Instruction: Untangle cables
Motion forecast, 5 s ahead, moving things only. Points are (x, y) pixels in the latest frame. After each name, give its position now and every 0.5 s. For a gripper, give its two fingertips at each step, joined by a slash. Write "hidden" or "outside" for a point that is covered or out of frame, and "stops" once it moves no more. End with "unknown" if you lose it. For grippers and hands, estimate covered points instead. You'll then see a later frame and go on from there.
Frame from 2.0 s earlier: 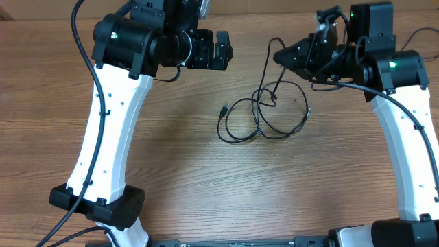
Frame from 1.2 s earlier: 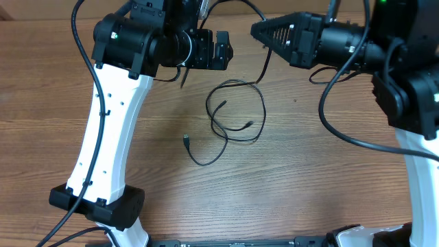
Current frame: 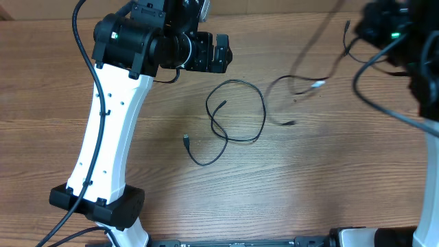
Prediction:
black cable with silver plug: (311, 74) (356, 73) (401, 72) (413, 77) (399, 89) (384, 103) (371, 107) (359, 107) (354, 107) stops
robot's right gripper: (370, 18)/(370, 18) outside outside (400, 36)/(400, 36) (381, 51)/(381, 51) (350, 79)/(351, 80) (330, 72)/(350, 85) (364, 72)/(390, 89) (373, 96)/(393, 116) (358, 90)/(376, 109) (355, 89)/(370, 110)

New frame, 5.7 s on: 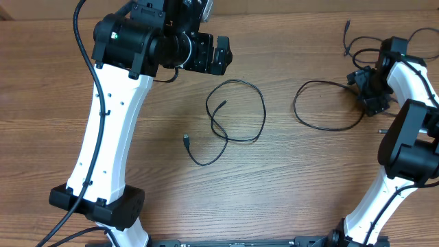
black cable with silver plug: (355, 108) (355, 109) (355, 109) (354, 109) (351, 107) (366, 116) (391, 129) (396, 130) stops
robot's right gripper: (351, 86)/(366, 110) (354, 87)/(372, 112) (367, 76)/(385, 102) (355, 88)/(370, 113) (358, 95)/(365, 105) (381, 108)/(381, 108) (419, 116)/(419, 116) (425, 117)/(425, 117) (436, 108)/outside (399, 122)/(417, 150) (349, 109)/(371, 128)

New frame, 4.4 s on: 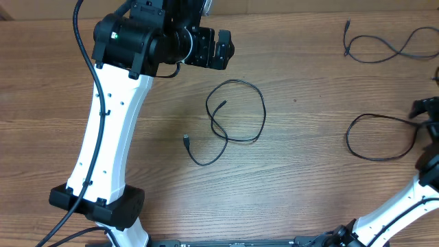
black cable with silver plug: (396, 130) (396, 130) (396, 130) (396, 130) (396, 129) (397, 123) (401, 107) (399, 97) stops
robot's right gripper: (408, 120)/(425, 149) (356, 110)/(380, 133) (344, 114)/(360, 125) (348, 116)/(364, 126) (345, 120)/(357, 128) (353, 110)/(353, 110) (370, 71)/(370, 71) (359, 64)/(367, 71) (387, 65)/(409, 87) outside outside

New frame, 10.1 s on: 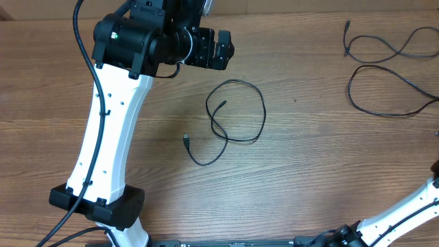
black cable with silver plug: (396, 93) (397, 94) (397, 94) (397, 94) (397, 94) (398, 95) (401, 92) (394, 82) stops
robot's right gripper: outside outside outside (437, 87)/outside (424, 108)/(431, 118) (431, 113)/(431, 113) outside (428, 72)/(428, 73) (437, 79)/(437, 79) (419, 64)/outside (406, 62)/(426, 86)

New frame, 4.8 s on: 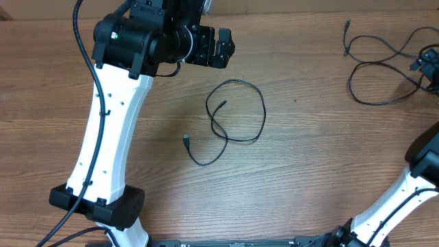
robot's left gripper: (195, 44)/(233, 49) (195, 44)/(233, 49) (195, 45)/(233, 50) (195, 44)/(233, 49) (195, 44)/(233, 49) (195, 44)/(233, 49) (194, 45)/(233, 50) (194, 47)/(232, 52) (193, 47)/(232, 52) (167, 51)/(207, 47) (123, 68)/(162, 58)
robot's right gripper: (414, 68)/(438, 91) (373, 49)/(397, 67) (340, 69)/(362, 77) (347, 73)/(355, 76) (346, 78)/(352, 80) (349, 72)/(350, 72) (344, 65)/(346, 66) (343, 73)/(351, 76) (345, 51)/(374, 64) (297, 56)/(317, 69) (230, 90)/(259, 92)

